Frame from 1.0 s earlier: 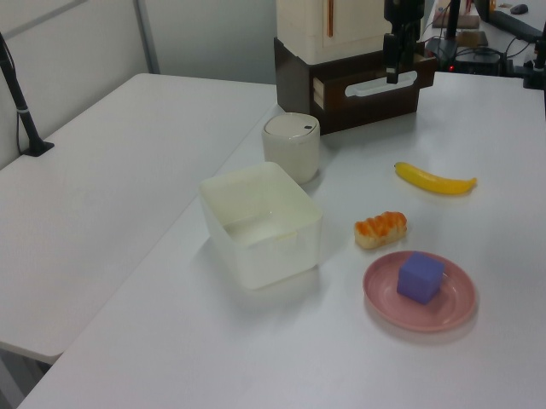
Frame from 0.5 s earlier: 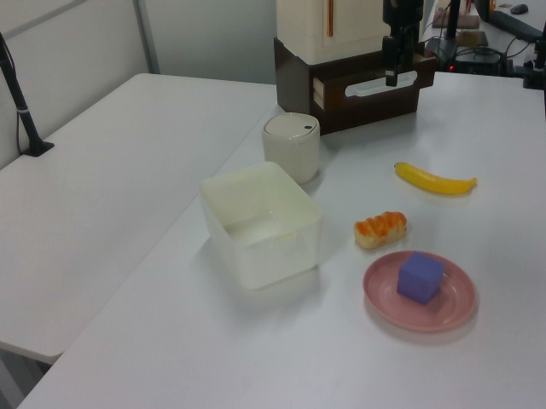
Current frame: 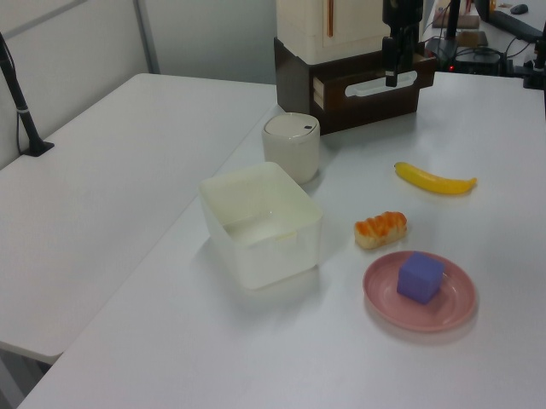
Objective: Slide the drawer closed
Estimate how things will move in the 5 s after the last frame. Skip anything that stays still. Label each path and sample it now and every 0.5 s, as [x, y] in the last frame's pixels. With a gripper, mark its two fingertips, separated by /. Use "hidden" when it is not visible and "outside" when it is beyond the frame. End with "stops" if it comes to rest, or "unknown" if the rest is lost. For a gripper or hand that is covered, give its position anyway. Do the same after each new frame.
dark brown wooden drawer: [372, 79] [372, 79] [372, 79] [372, 79] [372, 79] [372, 79] [370, 77] [360, 70] stops
gripper: [406, 68]/[392, 85] [405, 70]/[392, 86] [399, 81]/[397, 86] [400, 83]/[400, 83] [397, 93]/[397, 93] [385, 109]/[385, 109] [380, 95]/[379, 95] [375, 87]/[375, 87] [375, 87]/[375, 87] [361, 103]/[358, 104] [380, 86]/[372, 94]

